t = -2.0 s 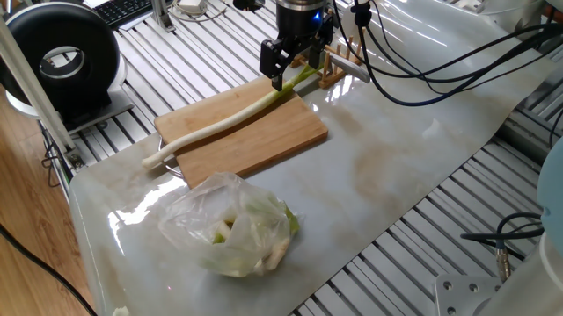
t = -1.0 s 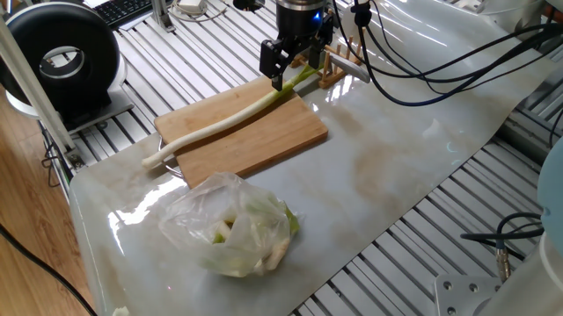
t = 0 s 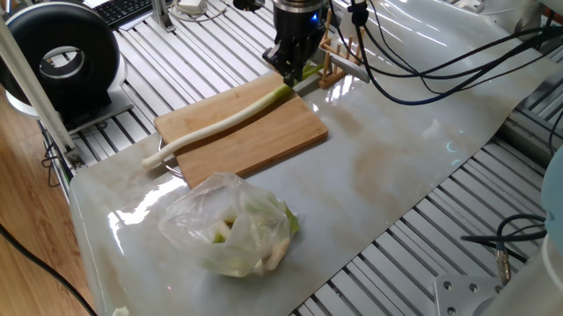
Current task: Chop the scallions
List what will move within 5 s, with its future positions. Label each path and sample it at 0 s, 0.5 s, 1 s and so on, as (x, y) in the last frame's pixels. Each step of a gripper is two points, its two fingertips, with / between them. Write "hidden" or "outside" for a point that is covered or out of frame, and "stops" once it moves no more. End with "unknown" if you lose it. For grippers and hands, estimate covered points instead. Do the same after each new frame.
gripper: (293, 83)/(293, 83) (290, 84)/(291, 84) (288, 84)/(288, 83) (293, 85)/(293, 85) (293, 85)/(293, 85) (290, 86)/(291, 85) (289, 91)/(289, 90) (289, 91)/(290, 91) (287, 77)/(287, 77) (282, 63)/(282, 63) (281, 58)/(282, 58)

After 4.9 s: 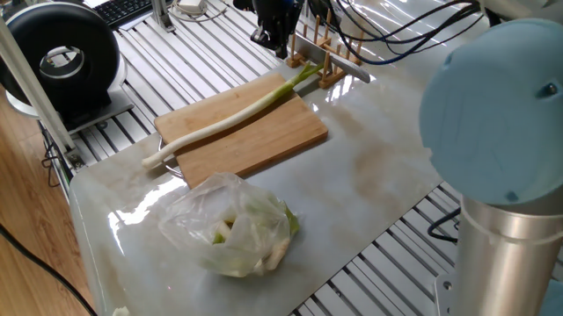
gripper: (282, 58)/(282, 58) (281, 60)/(283, 58) (286, 45)/(297, 35) (292, 37)/(304, 25) (297, 37)/(308, 25) (299, 38)/(310, 27) (302, 42)/(311, 31) (302, 45)/(311, 35) (304, 47)/(313, 36) (308, 50)/(317, 41) (310, 47)/(318, 38)

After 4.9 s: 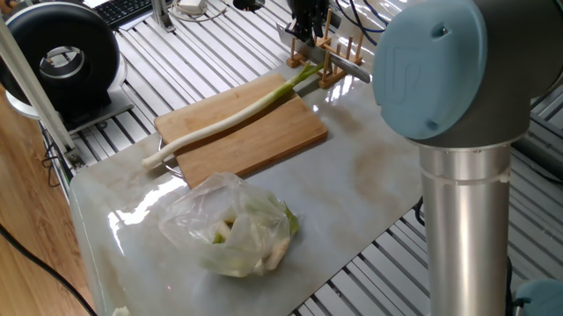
gripper: (310, 47)/(318, 38) (313, 50)/(321, 40) (312, 53)/(320, 44) (313, 55)/(320, 47) (314, 56)/(320, 49) stops

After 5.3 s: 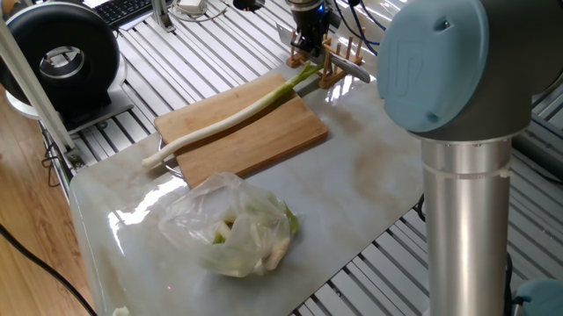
steel cleaver: (319, 54) (319, 52) (319, 51) (321, 46) (323, 37) (325, 25) (321, 19) (308, 23) (288, 34) (267, 55) (250, 71)
gripper: (314, 57)/(318, 52) (316, 55)/(317, 54) (317, 54)/(317, 53) (318, 50)/(318, 49) (319, 41)/(320, 40) (322, 26)/(322, 26) (321, 19)/(322, 18) (307, 23)/(308, 22) (283, 33)/(284, 33) (264, 51)/(265, 51) (246, 69)/(247, 69)

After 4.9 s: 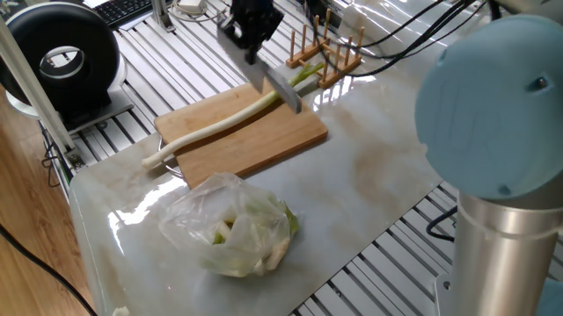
steel cleaver: (252, 67) (243, 85) (241, 95) (240, 96) (240, 97) (239, 98) (241, 98) (242, 99) (241, 96) stops
gripper: (250, 64)/(250, 63) (241, 83)/(241, 83) (237, 93)/(237, 93) (232, 95)/(232, 95) (235, 94)/(236, 94) (236, 97)/(236, 97) (238, 100)/(238, 100) (239, 99)/(240, 99) (238, 96)/(238, 96) stops

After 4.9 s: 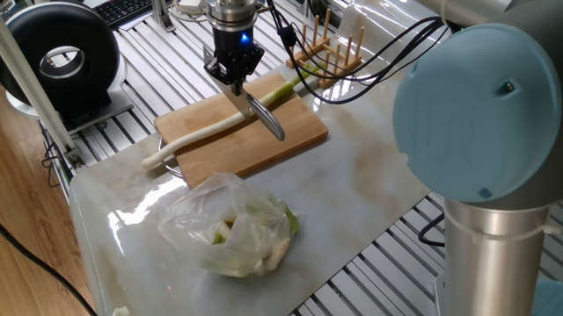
steel cleaver: (240, 94) (239, 93) (240, 94) (241, 96) (240, 97) (237, 97) (236, 97) (239, 94) (243, 87) (249, 77) (251, 71)
gripper: (237, 94)/(237, 93) (236, 93)/(236, 93) (237, 94)/(237, 94) (238, 95)/(238, 94) (237, 96)/(238, 96) (233, 96)/(234, 96) (231, 97)/(232, 96) (233, 96)/(233, 95) (238, 86)/(239, 86) (245, 76)/(245, 76) (246, 70)/(247, 70)

